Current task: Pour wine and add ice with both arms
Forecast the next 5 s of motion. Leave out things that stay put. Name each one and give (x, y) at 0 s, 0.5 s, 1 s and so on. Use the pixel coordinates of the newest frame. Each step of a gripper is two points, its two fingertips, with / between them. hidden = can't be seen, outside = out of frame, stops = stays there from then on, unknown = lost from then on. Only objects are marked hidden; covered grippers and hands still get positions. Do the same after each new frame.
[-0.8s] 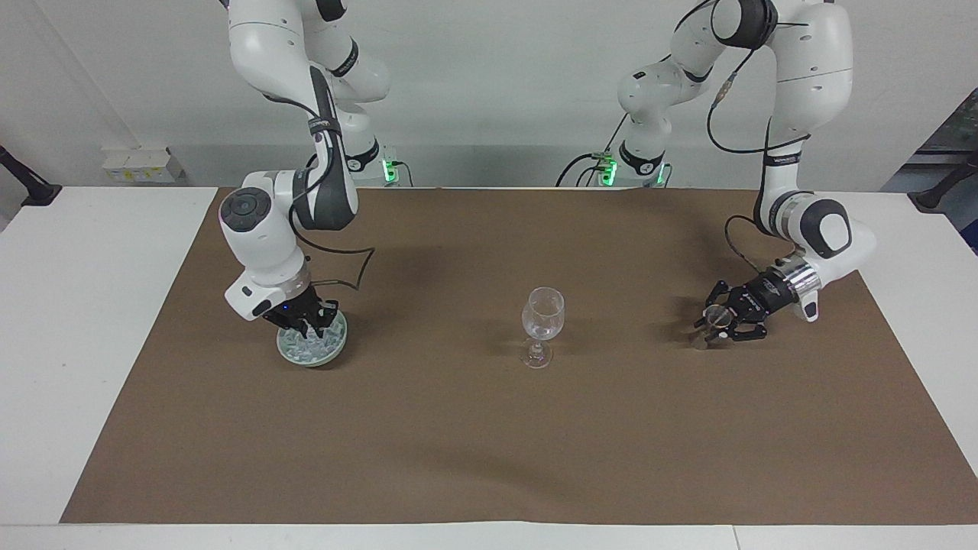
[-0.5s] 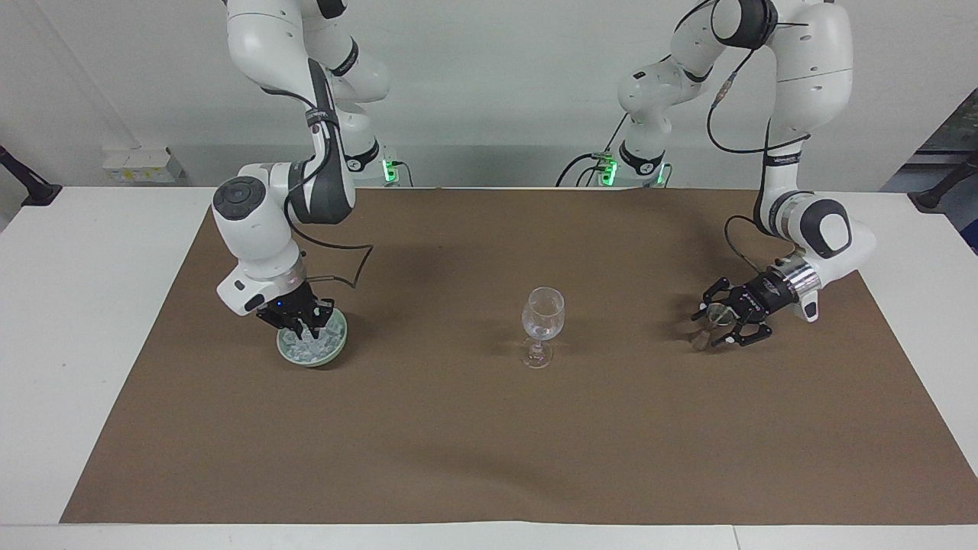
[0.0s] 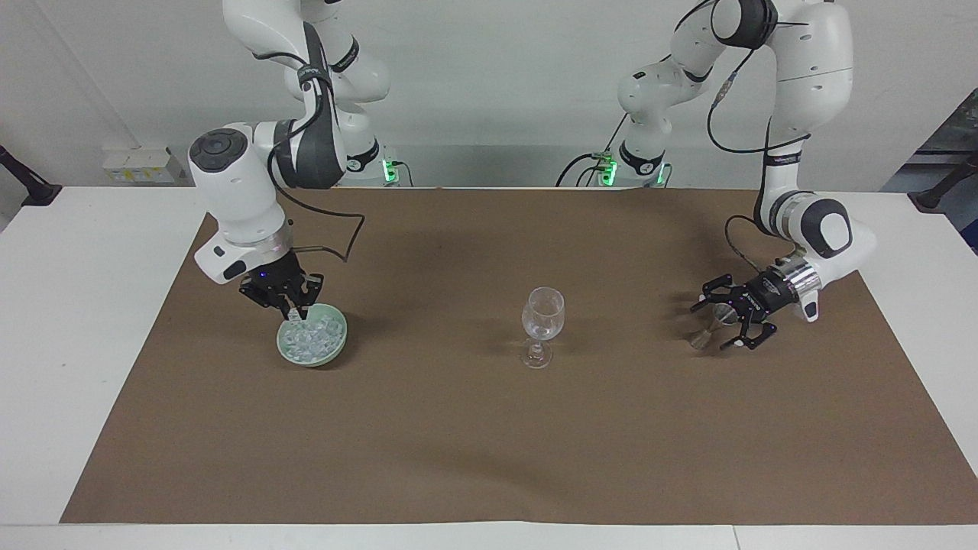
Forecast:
clear ice cube: (295, 315) (287, 293) (278, 259) (275, 255) (304, 255) (401, 260) (471, 264) (527, 263) (538, 268) (545, 284) (547, 292)
robot's left gripper: (722, 348)/(694, 314) (731, 339)/(704, 304) (742, 321)/(721, 287) (771, 300)/(759, 269) (792, 267)/(799, 245) (783, 256)/(805, 239) (759, 239)/(794, 229) (756, 220)/(800, 218) (748, 201)/(797, 198) (742, 193)/(792, 191) (738, 194)/(789, 193)
robot's right gripper: (290, 315)/(303, 314) (284, 293)/(297, 293) (273, 254)/(287, 254) (268, 252)/(283, 252) (308, 252)/(322, 252) (400, 258)/(413, 258) (480, 265)/(493, 265) (521, 263)/(535, 262) (538, 277)/(551, 276) (540, 293)/(553, 291) (541, 296)/(554, 295)

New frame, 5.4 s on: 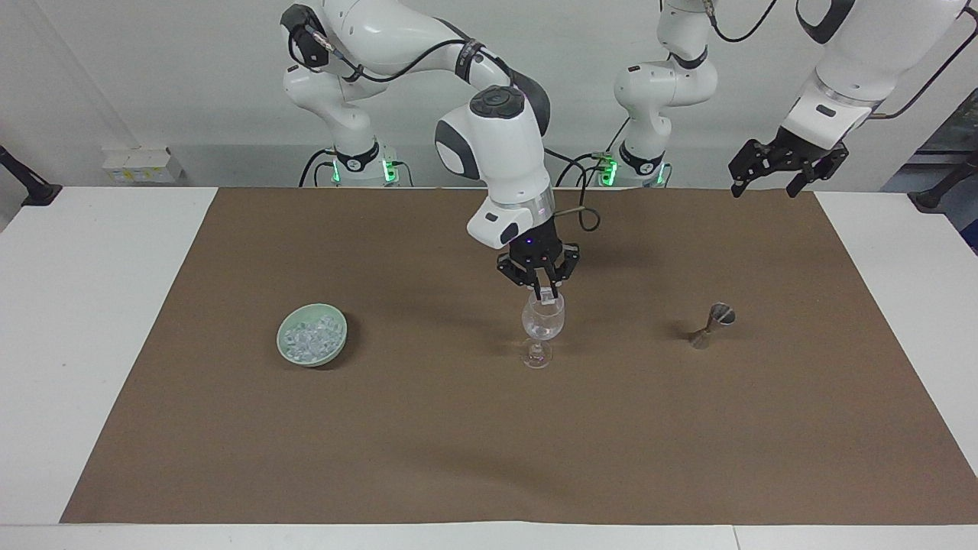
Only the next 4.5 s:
clear ice cube: (547, 295) (542, 325) stops
robot's right gripper: (540, 297)/(553, 295) (538, 297)/(554, 295) (531, 298)/(549, 296) (435, 276)/(475, 277) (348, 237)/(401, 244) (311, 211)/(365, 219) (291, 204)/(345, 214) (279, 185)/(333, 194) (269, 172)/(322, 182) (270, 176)/(322, 186)

